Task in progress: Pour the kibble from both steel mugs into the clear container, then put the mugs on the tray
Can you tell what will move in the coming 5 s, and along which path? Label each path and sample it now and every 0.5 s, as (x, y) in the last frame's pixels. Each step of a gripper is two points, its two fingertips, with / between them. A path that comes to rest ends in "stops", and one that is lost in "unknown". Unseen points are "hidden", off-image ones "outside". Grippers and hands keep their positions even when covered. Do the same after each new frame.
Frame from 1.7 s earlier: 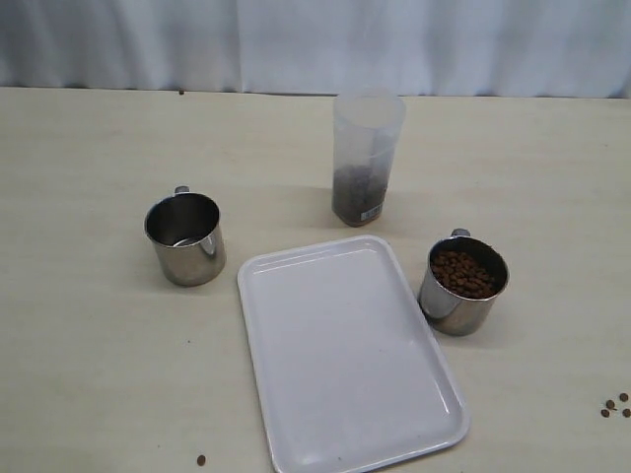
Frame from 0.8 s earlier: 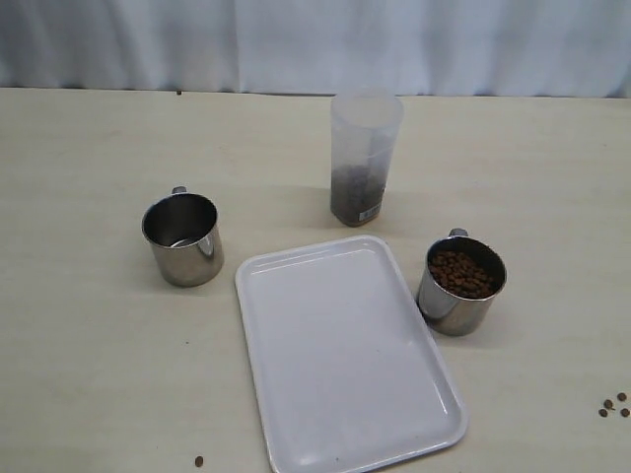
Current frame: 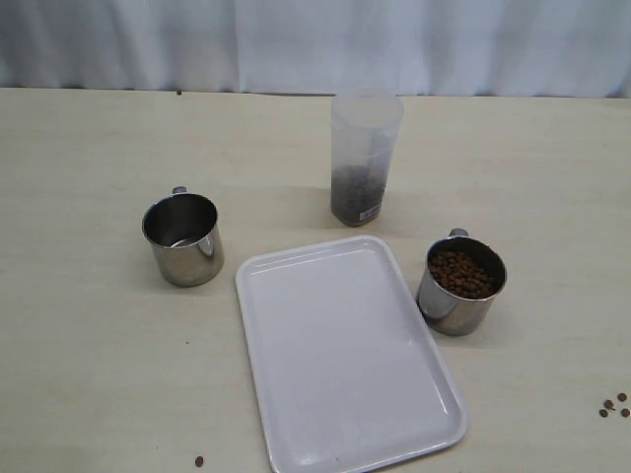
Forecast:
robot's right gripper: outside outside outside outside outside outside outside outside outside (541, 322)/(546, 321) (512, 346)/(516, 345)

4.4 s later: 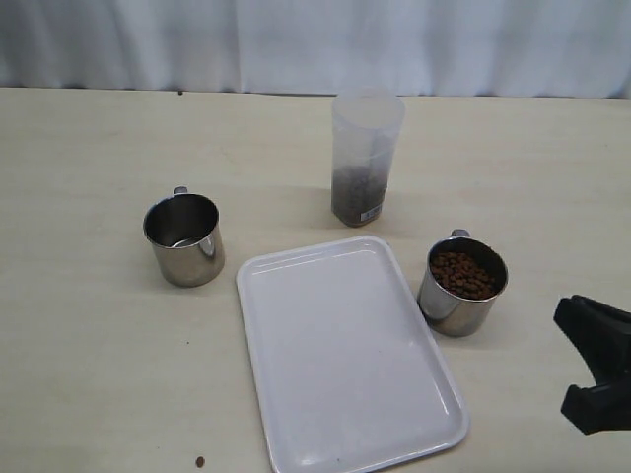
steel mug with kibble: (462, 285) (462, 285) (462, 285) (462, 285) (462, 285) (462, 285) (462, 285) (462, 285) (462, 285) (467, 283) (482, 281)
robot's right gripper: (558, 314)/(563, 313) (513, 345)/(517, 343) (459, 370)/(509, 344) (451, 344)/(511, 319) (442, 348)/(501, 324) (440, 340)/(499, 315) (438, 338)/(496, 312) (446, 328)/(506, 305) (426, 309)/(484, 289) (430, 299)/(489, 284) (451, 294)/(513, 286)

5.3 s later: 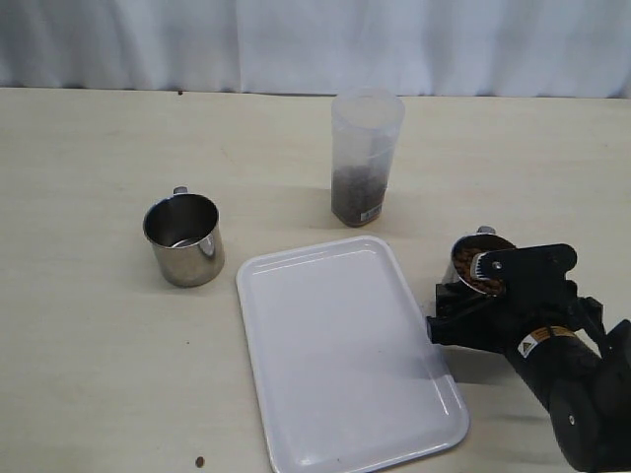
steel mug with kibble: (482, 281) (500, 279) (504, 278) (508, 278) (512, 278) (515, 279) (518, 279) (518, 279) (518, 279) (523, 255) (509, 197)
robot's right gripper: (451, 293)/(513, 285) (469, 291)/(534, 285) (475, 280)/(541, 279) (474, 284)/(537, 290) (475, 289)/(538, 297) (482, 288)/(546, 298) (478, 288)/(541, 297) (477, 288)/(540, 297) (481, 289)/(536, 296) (490, 276)/(547, 284) (473, 217)/(533, 205)

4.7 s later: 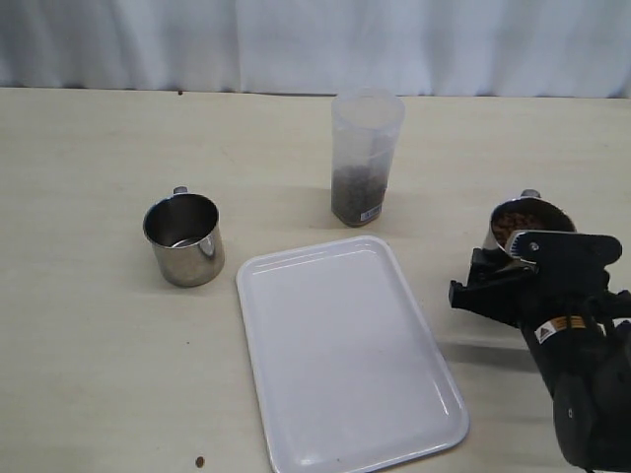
steel mug with kibble: (525, 243) (498, 166) (458, 97) (428, 37) (442, 51) (434, 41) (427, 41) (420, 39) (413, 39) (407, 38) (401, 38)
robot's right gripper: (487, 256)/(546, 258) (464, 196)/(521, 181) (432, 137)/(487, 113) (404, 71)/(458, 38) (435, 87)/(481, 46) (436, 73)/(478, 27) (437, 74)/(469, 20) (433, 65)/(459, 7) (428, 68)/(452, 10) (422, 68)/(437, 8) (419, 69)/(429, 9)

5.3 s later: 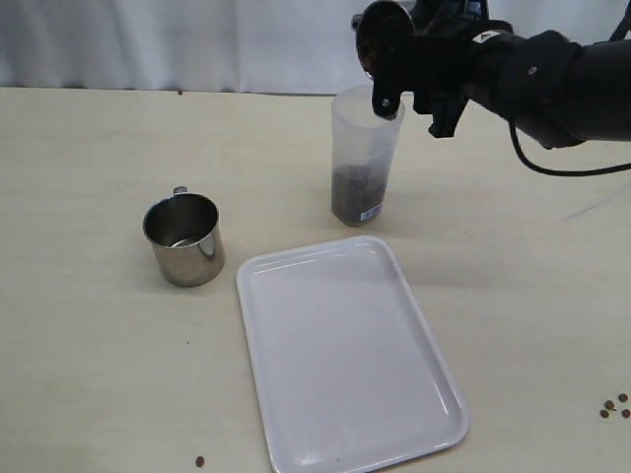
steel mug with kibble: (396, 36) (393, 35) (391, 34) (389, 37) (388, 35) (387, 31) (385, 26) (384, 30) stops
robot's right gripper: (416, 66)/(423, 6) (414, 62)/(418, 2) (412, 57)/outside (413, 60)/(412, 1) (412, 58)/outside (410, 56)/outside (412, 47)/outside (411, 48)/outside (410, 53)/outside (410, 45)/outside (408, 50)/outside

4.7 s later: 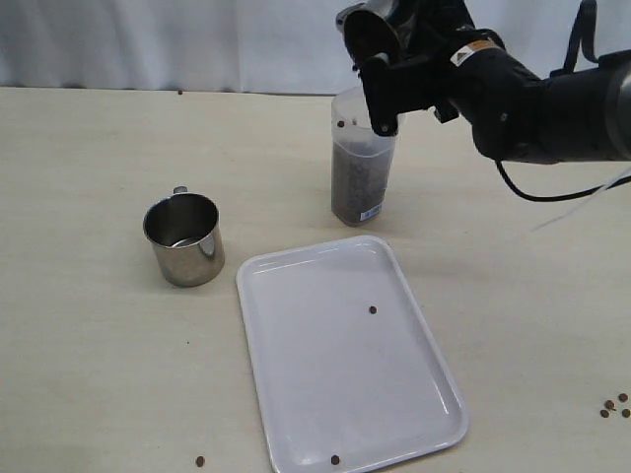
steel mug with kibble: (383, 29) (382, 31) (382, 32) (378, 30) (375, 27) (374, 26) (371, 27) (370, 29) (369, 31) (364, 36) (359, 41)
robot's right gripper: (408, 45)/outside (408, 50)/outside (408, 50)/outside (405, 45)/outside (401, 35)/outside (401, 33)/outside (396, 32)/outside (400, 41)/outside (395, 28)/outside (388, 30)/outside (384, 34)/outside

